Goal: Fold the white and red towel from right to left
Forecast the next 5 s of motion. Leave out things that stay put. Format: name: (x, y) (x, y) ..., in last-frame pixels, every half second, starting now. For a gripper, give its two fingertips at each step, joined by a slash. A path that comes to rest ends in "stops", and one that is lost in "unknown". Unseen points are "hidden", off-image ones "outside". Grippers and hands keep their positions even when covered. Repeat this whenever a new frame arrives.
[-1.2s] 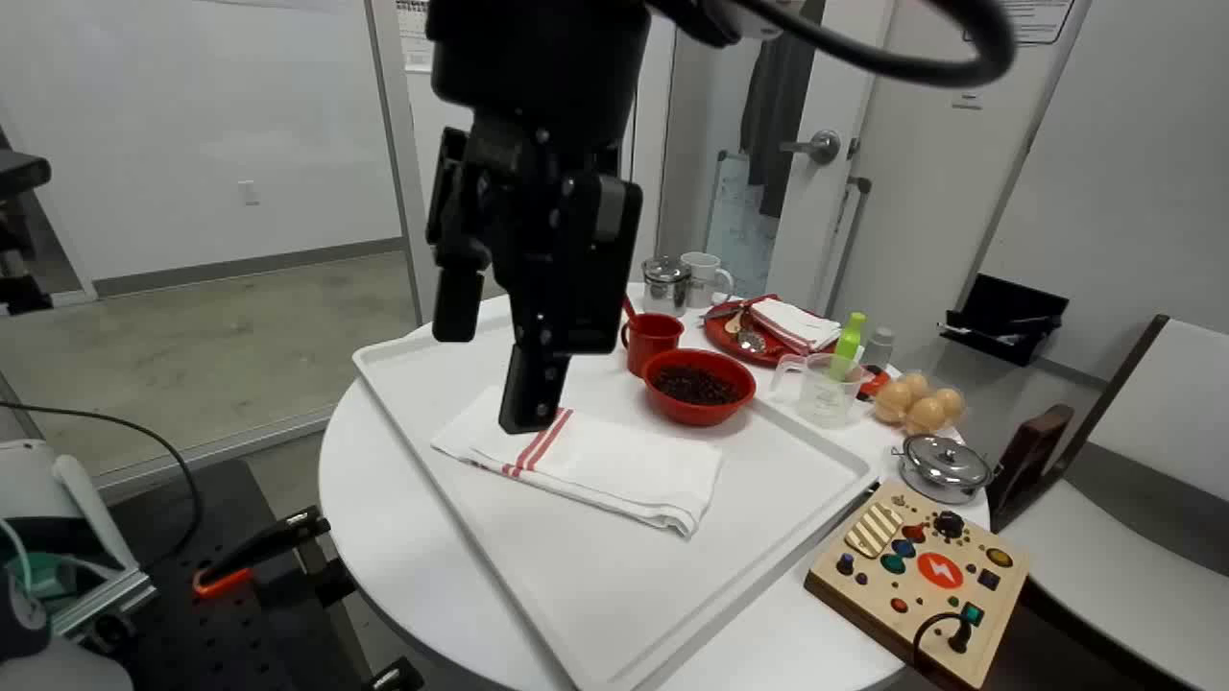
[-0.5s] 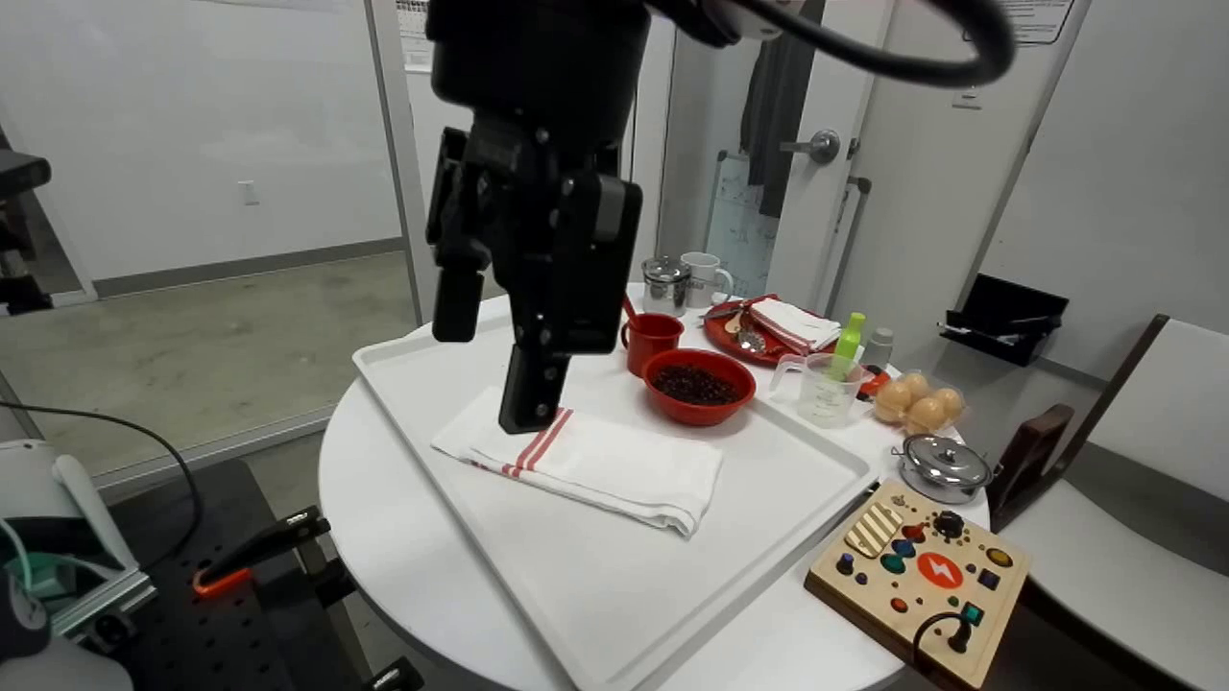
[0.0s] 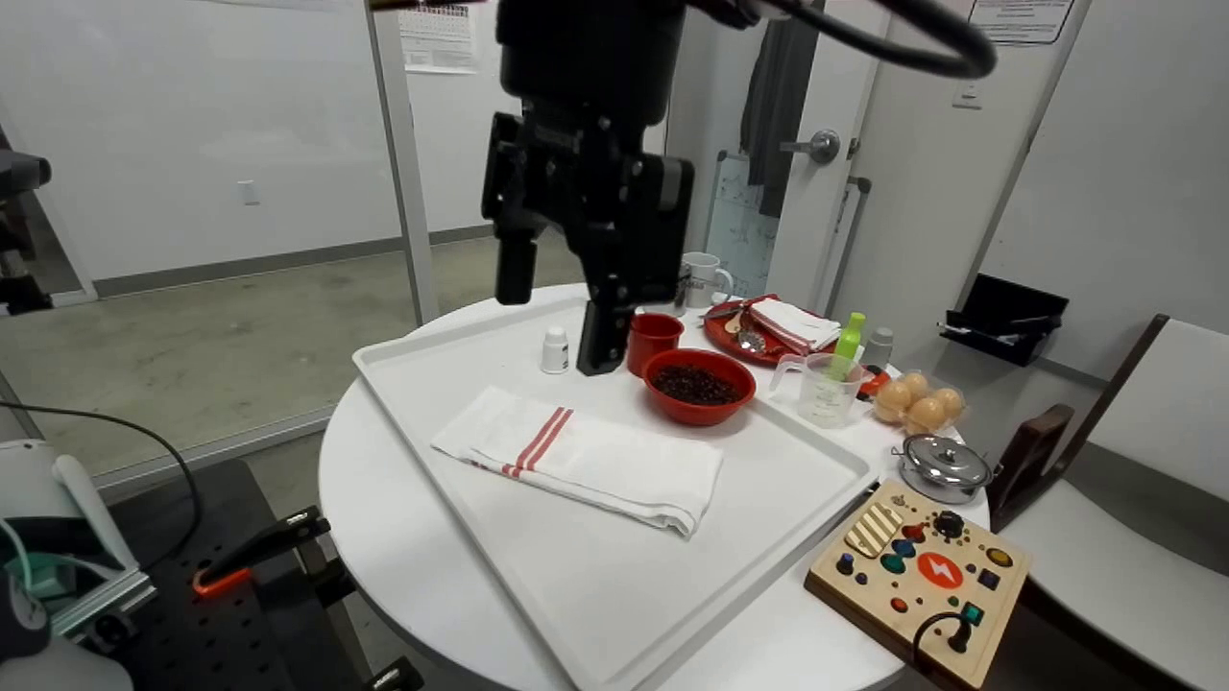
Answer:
gripper: (592, 375)/(514, 311) (651, 376)/(570, 334) (622, 382)/(548, 348) (632, 386)/(562, 349) (684, 365)/(617, 337) (713, 444)/(649, 410) (734, 489)/(672, 451) (713, 506)/(664, 471) (687, 496)/(673, 485) (681, 482)/(675, 478) (678, 447)/(672, 443)

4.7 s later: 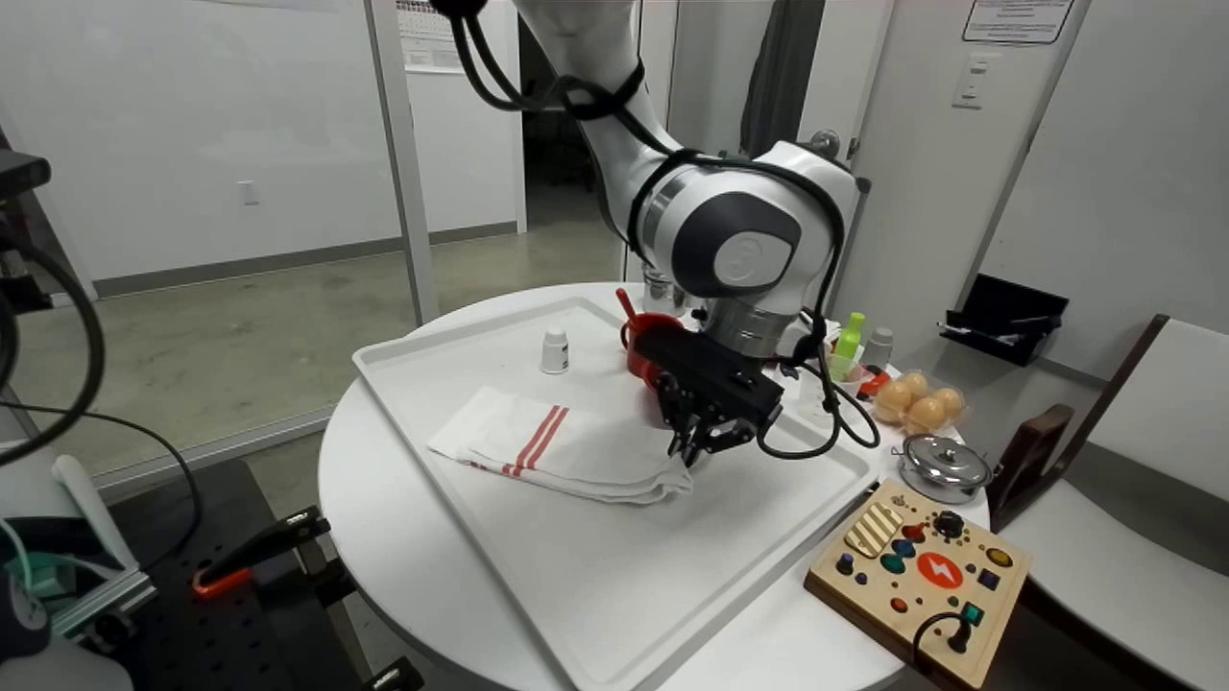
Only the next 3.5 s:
white towel with red stripes: (572, 447) (561, 439) (550, 432) (539, 424) (524, 419) (511, 414) (501, 418) (506, 428)
gripper: (681, 470)/(676, 466) (663, 425)/(657, 422) (617, 388)/(611, 385) (586, 372)/(580, 368) (541, 364)/(536, 361) (498, 357)/(493, 353) (468, 367)/(462, 363) (477, 373)/(445, 348)

